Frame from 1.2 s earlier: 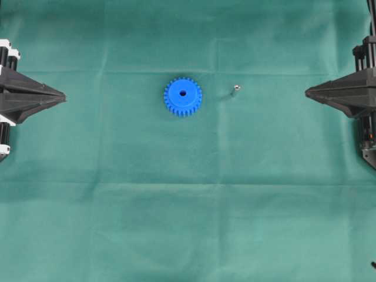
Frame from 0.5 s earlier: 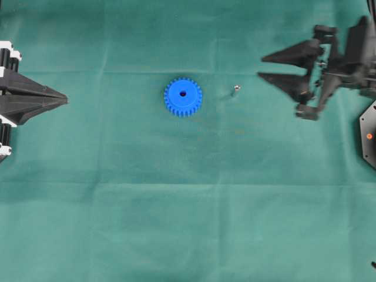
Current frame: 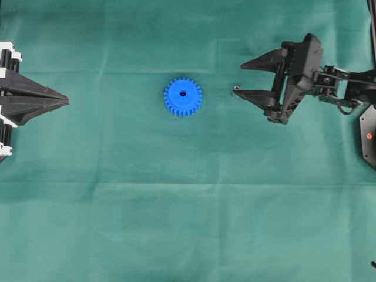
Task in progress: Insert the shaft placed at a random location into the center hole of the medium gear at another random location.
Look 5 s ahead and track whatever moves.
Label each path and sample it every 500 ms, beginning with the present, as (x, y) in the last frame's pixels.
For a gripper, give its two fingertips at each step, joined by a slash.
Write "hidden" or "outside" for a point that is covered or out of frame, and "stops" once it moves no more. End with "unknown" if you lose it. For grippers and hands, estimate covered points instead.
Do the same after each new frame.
small metal shaft: (236, 90) (236, 90) (236, 90) (236, 87) (234, 79) (210, 80) (190, 80) (185, 81) (182, 85) stops
right gripper: (240, 66)/(233, 91) (237, 73)/(233, 88) (234, 78)/(232, 85) (235, 76)/(233, 83) (233, 68)/(231, 75) (208, 68)/(206, 76) (186, 69)/(184, 76) (181, 70)/(179, 78) (177, 75)/(175, 83) stops

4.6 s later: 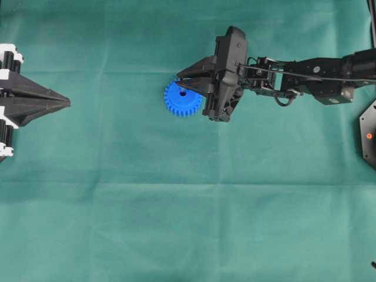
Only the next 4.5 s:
small metal shaft: (182, 85) (182, 85) (183, 89) hidden hidden hidden (183, 93) stops
right gripper: (177, 75)/(175, 82) (177, 73)/(175, 81) (177, 80)/(176, 88) (178, 84)/(176, 91) (179, 84)/(176, 95) (179, 81)/(175, 99) (184, 77)/(178, 102) (206, 74)/(200, 100) (227, 72)/(221, 98) (240, 70)/(234, 97)

